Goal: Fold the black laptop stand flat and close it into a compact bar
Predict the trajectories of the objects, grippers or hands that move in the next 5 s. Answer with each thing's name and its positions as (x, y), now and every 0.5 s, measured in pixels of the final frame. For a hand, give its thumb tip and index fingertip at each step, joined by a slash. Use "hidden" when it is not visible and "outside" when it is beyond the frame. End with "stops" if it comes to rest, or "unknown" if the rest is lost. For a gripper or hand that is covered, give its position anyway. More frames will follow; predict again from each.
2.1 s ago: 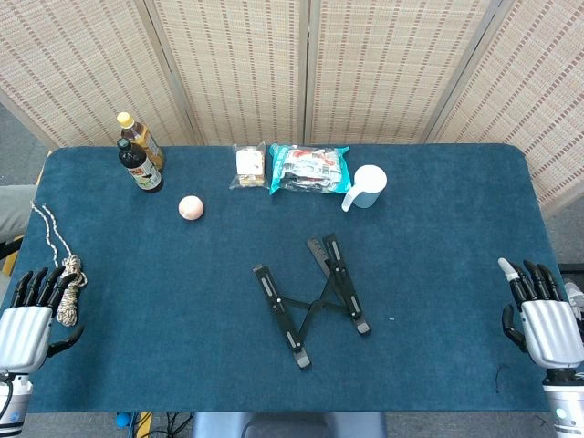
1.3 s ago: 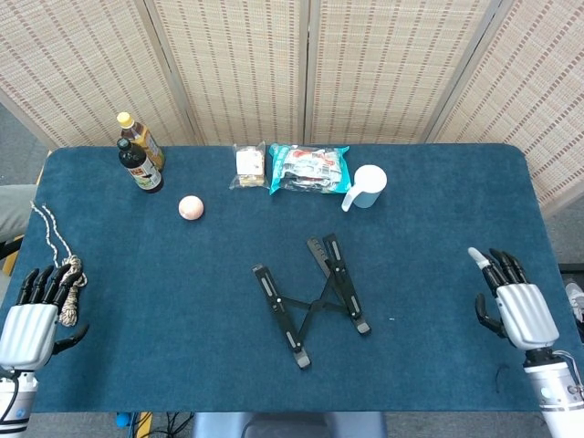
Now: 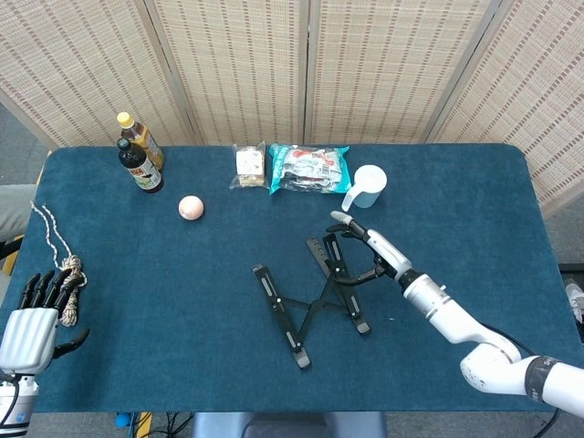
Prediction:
black folding laptop stand: (311, 301) (309, 304) (307, 316) (309, 323) stops
left robot hand: (89, 329)/(82, 277) (89, 330)/(83, 278) (91, 328)/(85, 277) (98, 326)/(93, 275) (97, 327)/(92, 276) (97, 325)/(93, 274) (95, 326)/(89, 275) (95, 328)/(90, 276) (96, 328)/(91, 277) (96, 328)/(92, 277) (100, 328)/(97, 277)
right robot hand: (334, 280)/(332, 214) (318, 280)/(310, 219) (332, 302)/(313, 242) (374, 342)/(347, 271) (387, 360)/(358, 287) (385, 355)/(360, 282) (365, 348)/(343, 281) (356, 345)/(332, 283) (354, 347)/(331, 289) (355, 347)/(334, 292) (357, 345)/(336, 291)

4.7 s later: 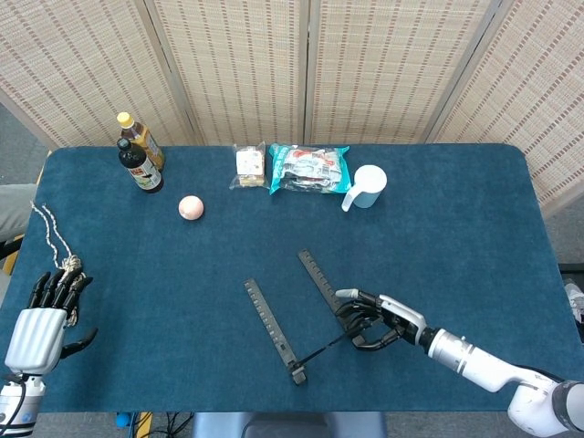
left robot hand: (97, 328)/(92, 277) (102, 328)/(99, 277) (123, 325)/(125, 278) (155, 342)/(168, 297) (187, 360)/(211, 317) (207, 375)/(239, 335) (220, 374)/(256, 336) (206, 359)/(237, 317) (185, 348)/(208, 301) (181, 349)/(204, 302) (182, 352)/(206, 305)
right robot hand: (356, 347)/(336, 293) (358, 344)/(337, 289) (358, 346)/(339, 292) (369, 321)/(351, 258) (378, 307)/(364, 238) (383, 303)/(371, 231) (384, 309)/(376, 234) (370, 331)/(359, 258) (342, 351)/(327, 282) (328, 355)/(313, 287) (345, 366)/(328, 298)

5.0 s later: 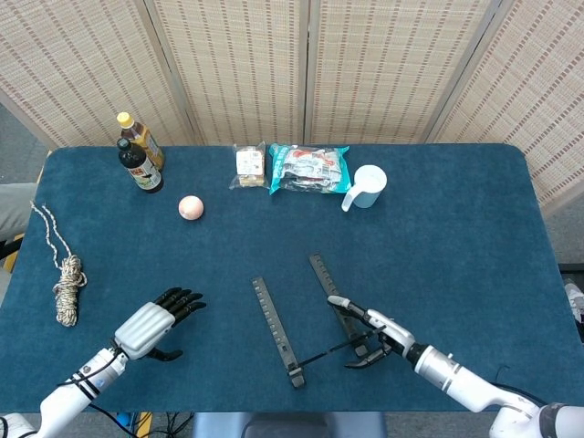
left robot hand: (182, 352)/(206, 305) (181, 351)/(204, 303) (195, 362)/(223, 319) (215, 379)/(250, 343) (233, 388)/(270, 356) (247, 396)/(284, 364) (246, 401)/(284, 370) (245, 396)/(281, 364) (229, 358)/(257, 320) (211, 328)/(233, 286) (202, 316)/(220, 272)
right robot hand: (345, 366)/(328, 298) (330, 375)/(310, 308) (349, 369)/(331, 293) (371, 343)/(359, 259) (378, 334)/(368, 250) (381, 332)/(373, 248) (382, 331)/(376, 248) (384, 331)/(377, 248) (384, 336)/(370, 256) (386, 348)/(360, 272) (380, 361)/(345, 288)

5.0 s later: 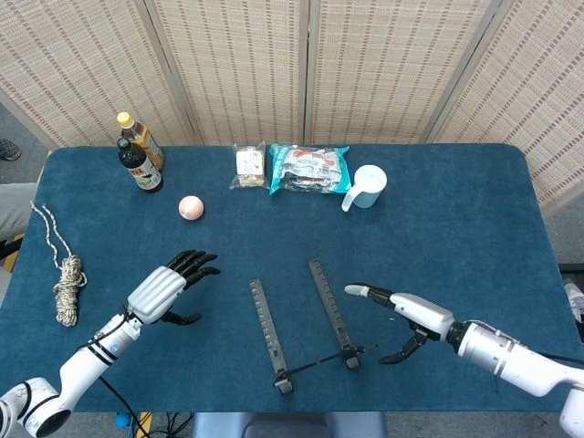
black folding laptop stand: (309, 334) (306, 331) (303, 326) (303, 326) (303, 326) (303, 326) (303, 326) (301, 325) (289, 324) (280, 322) (276, 320)
left robot hand: (202, 316)/(220, 272) (182, 299)/(196, 254) (175, 290)/(189, 245) (206, 302)/(233, 260) (226, 308)/(254, 267) (236, 312)/(264, 271) (242, 314)/(269, 272) (246, 315)/(272, 271) (244, 313)/(267, 268) (240, 309)/(263, 264) (242, 309)/(265, 264)
right robot hand: (380, 361)/(345, 288) (353, 328)/(321, 256) (347, 301)/(328, 230) (363, 322)/(323, 273) (355, 337)/(318, 306) (348, 339)/(311, 316) (345, 340)/(308, 318) (341, 340)/(302, 320) (328, 339)/(286, 322) (317, 337)/(272, 320) (305, 335)/(259, 317)

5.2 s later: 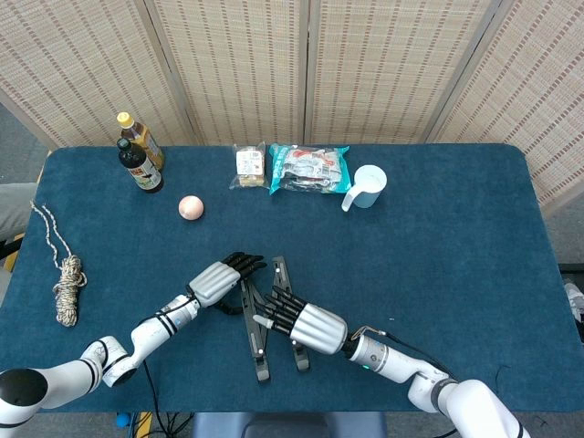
left robot hand: (244, 309)/(266, 265) (247, 312)/(271, 266) (226, 297)/(246, 250) (209, 288)/(225, 238) (201, 284)/(214, 233) (197, 282)/(209, 230) (196, 283)/(207, 231) (195, 283)/(206, 231) (197, 283)/(208, 231) (194, 279)/(205, 227) (174, 271)/(181, 218)
right robot hand: (299, 335)/(254, 318) (291, 334)/(244, 316) (297, 340)/(251, 323) (305, 345)/(249, 328) (293, 339)/(249, 335) (292, 336)/(242, 338) (291, 334)/(239, 337) (288, 333)/(243, 335) (284, 329)/(247, 329) (291, 317)/(242, 304) (344, 289)/(302, 250)

